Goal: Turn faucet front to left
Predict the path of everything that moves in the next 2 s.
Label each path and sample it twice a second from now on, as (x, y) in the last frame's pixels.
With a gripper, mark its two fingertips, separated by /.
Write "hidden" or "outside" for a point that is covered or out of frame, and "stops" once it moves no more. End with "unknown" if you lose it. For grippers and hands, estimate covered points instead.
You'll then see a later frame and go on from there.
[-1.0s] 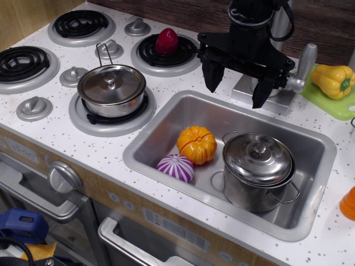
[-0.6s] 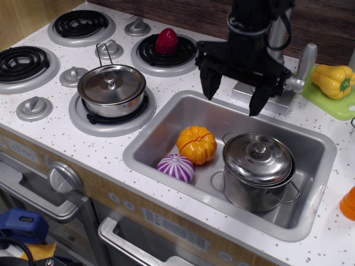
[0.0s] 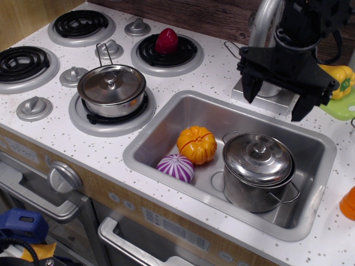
gray curved faucet spout: (270, 23) (266, 22) (260, 19) (254, 15) (251, 12)
black robot gripper: (249, 103)/(294, 121) (253, 89)/(295, 109) (250, 71)/(291, 91) (236, 59)/(271, 80) (223, 48)/(254, 68)

